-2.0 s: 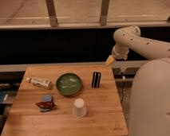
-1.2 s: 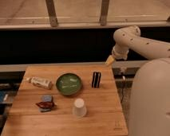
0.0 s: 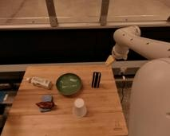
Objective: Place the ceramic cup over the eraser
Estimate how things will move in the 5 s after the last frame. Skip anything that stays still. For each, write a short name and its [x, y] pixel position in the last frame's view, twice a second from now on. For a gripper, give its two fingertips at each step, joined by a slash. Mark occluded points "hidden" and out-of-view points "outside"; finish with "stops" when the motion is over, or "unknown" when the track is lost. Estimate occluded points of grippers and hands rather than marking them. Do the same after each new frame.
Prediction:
robot's right gripper: [107, 66]/[122, 59] [107, 66]/[121, 59] [105, 72]/[120, 63] [102, 75]/[115, 65] [94, 78]/[106, 67] [93, 81]/[105, 69] [93, 81]/[105, 69] [91, 88]/[102, 72] [87, 95]/[97, 78] [83, 100]/[92, 81] [81, 101]/[89, 82]

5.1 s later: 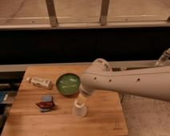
translucent white cup: [79, 108] [79, 108] [79, 108] [79, 108] [79, 108] [80, 108] [82, 103] [89, 86] [95, 72] [98, 65] [100, 64]
robot's right gripper: [79, 103]/[86, 84] [74, 107]/[81, 88] [73, 110]/[80, 92] [73, 112]/[80, 94] [74, 112]/[80, 98] [77, 107]/[78, 104] [80, 99]/[80, 98] [89, 80]/[89, 79] [97, 60]/[98, 59] [98, 58]/[99, 57] [101, 60]/[101, 59]

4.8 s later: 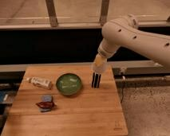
translucent white cup: [99, 64] [101, 64] [100, 65] [98, 67] [96, 69] [95, 72] [95, 74] [96, 76] stops
robot's right gripper: [99, 60]/[100, 59] [102, 60]/[103, 59] [100, 59]/[101, 58] [98, 62]/[98, 61] [95, 65]/[96, 64] [94, 68]/[95, 67] [94, 70]/[95, 69] [95, 72]/[95, 71] [95, 73]/[96, 72] [92, 76]/[99, 69] [91, 77]/[100, 67]

